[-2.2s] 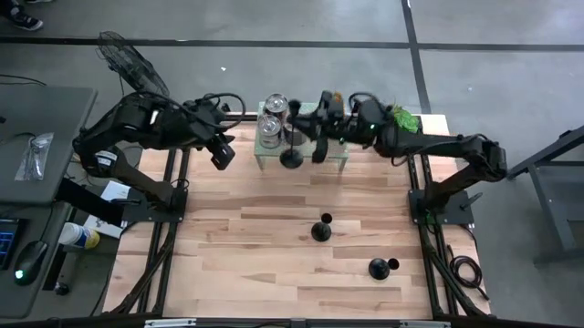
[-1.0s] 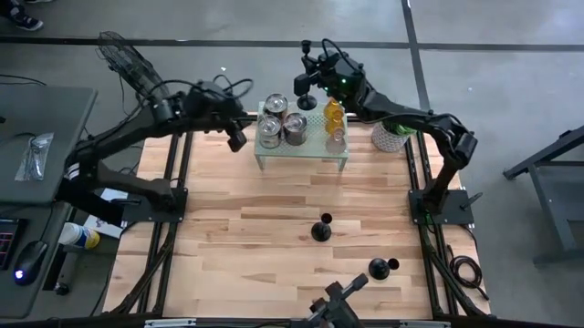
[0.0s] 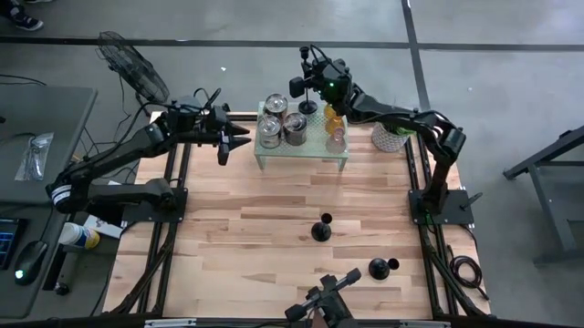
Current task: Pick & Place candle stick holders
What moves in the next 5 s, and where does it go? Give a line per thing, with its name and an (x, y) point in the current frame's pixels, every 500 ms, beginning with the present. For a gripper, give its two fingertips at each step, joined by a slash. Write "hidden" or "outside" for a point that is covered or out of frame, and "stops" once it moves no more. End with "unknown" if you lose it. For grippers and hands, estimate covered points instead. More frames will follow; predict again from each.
tall black candlestick holder: (307, 81) (308, 82) (308, 84) (306, 86) (303, 93) stops
robot's right gripper: (304, 62)/(304, 62) (305, 65)/(305, 65) (302, 71)/(302, 71) (302, 77)/(302, 77) (299, 86)/(301, 85) (300, 92)/(302, 91) (300, 89)/(302, 88) (295, 90)/(307, 85) (299, 84)/(312, 79) (303, 92)/(314, 85) (310, 107)/(320, 99)

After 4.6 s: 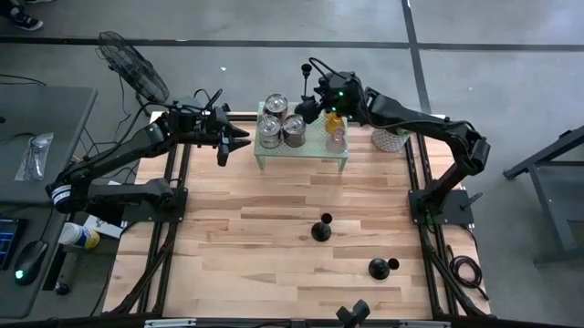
robot's left gripper: (249, 135)/(251, 141) (249, 133)/(251, 140) (247, 139)/(249, 144) (244, 140)/(247, 145) (244, 142)/(246, 147) (242, 146)/(244, 151) stops
robot's right gripper: (303, 95)/(314, 88) (313, 111)/(322, 102) (337, 153)/(339, 140) (348, 188)/(349, 175) (342, 212)/(343, 197) (325, 234)/(325, 220) (317, 233)/(318, 223) (320, 230)/(320, 223) (321, 227)/(322, 223) stops

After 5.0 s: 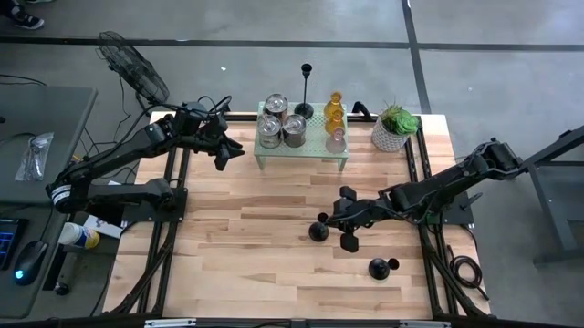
black candlestick holder: (319, 228) (319, 228) (319, 227) (319, 228) (318, 209) (322, 169) (323, 135) (321, 109) (321, 92) (319, 93) (316, 95)
robot's left gripper: (242, 147)/(244, 152) (242, 147)/(244, 152) (242, 146)/(244, 152) (242, 146)/(244, 152) (242, 147)/(244, 152) (243, 148)/(245, 153) (237, 143)/(238, 149) (234, 151)/(234, 156) (235, 156)/(234, 161) (237, 166)/(236, 172) (241, 174)/(241, 179)
robot's right gripper: (324, 225)/(324, 224) (317, 231)/(318, 220) (317, 227)/(317, 223) (316, 224)/(316, 224) (317, 209)/(317, 209) (321, 164)/(321, 164) (331, 113)/(331, 112) (326, 86)/(326, 86) (318, 83)/(318, 83) (321, 82)/(321, 82) (314, 88)/(314, 88)

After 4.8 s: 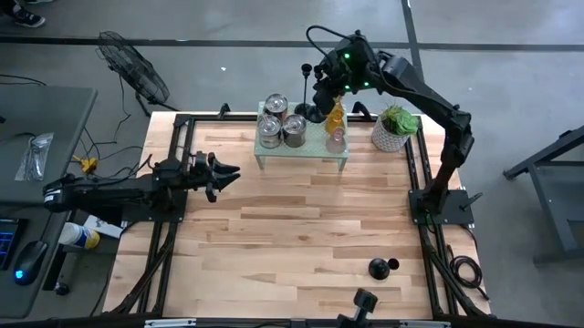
black candlestick holder: (317, 95) (316, 96) (315, 97) (315, 99) (315, 104) (315, 109) stops
robot's left gripper: (240, 170)/(240, 175) (241, 174)/(241, 180) (240, 184)/(238, 193) stops
robot's right gripper: (315, 87)/(315, 87) (314, 87)/(314, 87) (311, 92)/(311, 92) (311, 91)/(311, 91) (310, 94)/(310, 94) (309, 100)/(310, 99) stops

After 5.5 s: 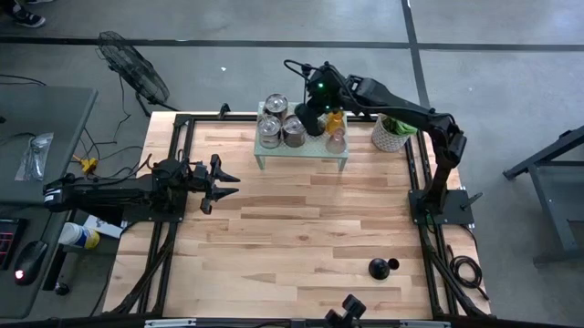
robot's right gripper: (308, 104)/(311, 102) (303, 110)/(311, 103) (310, 113)/(318, 106) (327, 120)/(335, 112) (347, 125)/(354, 116) (357, 139)/(364, 130) (366, 150)/(371, 140) (376, 179)/(378, 167) (389, 200)/(390, 188) (403, 232)/(404, 220) (407, 260)/(403, 247)

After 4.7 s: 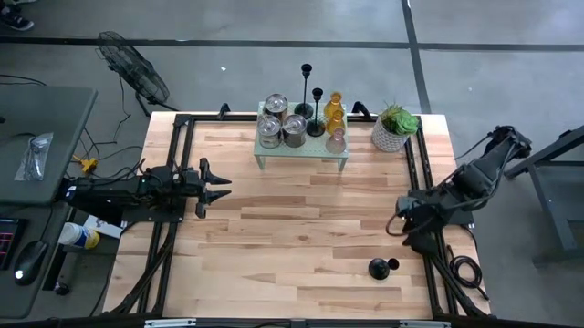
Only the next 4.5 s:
black candlestick holder: (383, 268) (383, 268) (383, 268) (383, 268) (383, 268) (383, 268) (383, 268) (381, 266) (381, 257) (357, 224)
robot's right gripper: (404, 244)/(404, 232) (412, 267)/(405, 253) (415, 268)/(405, 253) (407, 278)/(391, 258) (399, 274)/(386, 258) (395, 272)/(386, 261) (394, 270)/(388, 262) (393, 269)/(387, 261) (390, 257)/(385, 248) (370, 223)/(368, 214)

